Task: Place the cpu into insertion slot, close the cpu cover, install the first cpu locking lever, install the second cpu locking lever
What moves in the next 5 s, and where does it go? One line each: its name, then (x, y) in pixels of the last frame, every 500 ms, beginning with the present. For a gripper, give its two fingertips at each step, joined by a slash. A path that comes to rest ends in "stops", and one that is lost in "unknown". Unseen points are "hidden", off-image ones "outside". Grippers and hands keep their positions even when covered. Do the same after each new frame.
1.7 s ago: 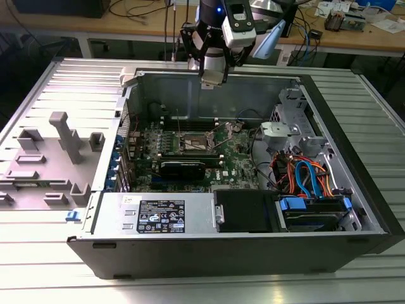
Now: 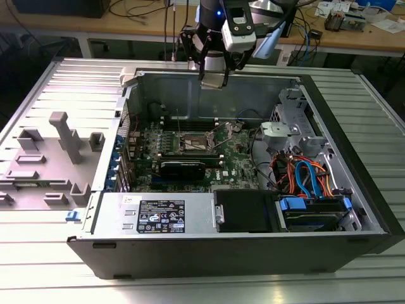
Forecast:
gripper: (224, 82)/(203, 78) (224, 84)/(204, 79) (224, 85)/(204, 80) (224, 87)/(206, 81) (224, 89)/(206, 81) (224, 89)/(206, 81) (224, 89)/(206, 81) (224, 89)/(207, 81) (224, 90)/(207, 81) stops

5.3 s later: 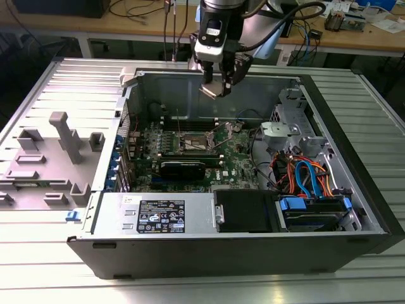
gripper: (224, 94)/(209, 84) (224, 94)/(209, 85) (224, 94)/(209, 85) (224, 94)/(209, 85) (224, 95)/(210, 85) (224, 97)/(211, 86) (221, 98)/(209, 87) (220, 99)/(208, 88) stops

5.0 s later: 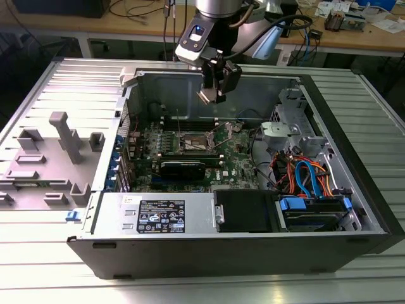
silver CPU chip: (209, 95) (209, 95) (209, 96) (208, 97) (207, 98) (206, 99) (205, 99) (204, 100) stops
gripper: (219, 101)/(209, 89) (219, 101)/(209, 89) (218, 102)/(209, 91) (218, 104)/(210, 92) (214, 104)/(206, 92) (214, 105)/(207, 93) (212, 106)/(206, 93) stops

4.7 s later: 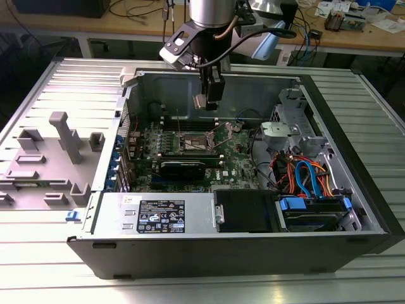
silver CPU chip: (204, 101) (204, 104) (204, 106) (204, 108) (203, 112) (202, 115) (201, 119) (201, 122) (199, 126) (198, 129) (198, 130)
gripper: (210, 109)/(206, 96) (210, 109)/(206, 96) (210, 111)/(206, 98) (209, 115)/(206, 102) (207, 119)/(205, 106) (205, 123)/(203, 110) (205, 126)/(203, 114) (205, 130)/(203, 117) (202, 134)/(201, 121) (201, 137)/(200, 124) (201, 138)/(200, 125)

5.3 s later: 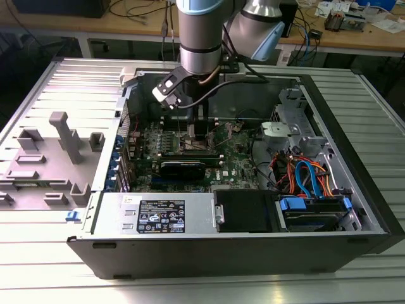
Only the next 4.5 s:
silver CPU chip: (197, 131) (196, 134) (196, 137) stops
gripper: (201, 138)/(200, 125) (198, 142)/(198, 130) (198, 145)/(197, 132) (198, 146)/(197, 133) stops

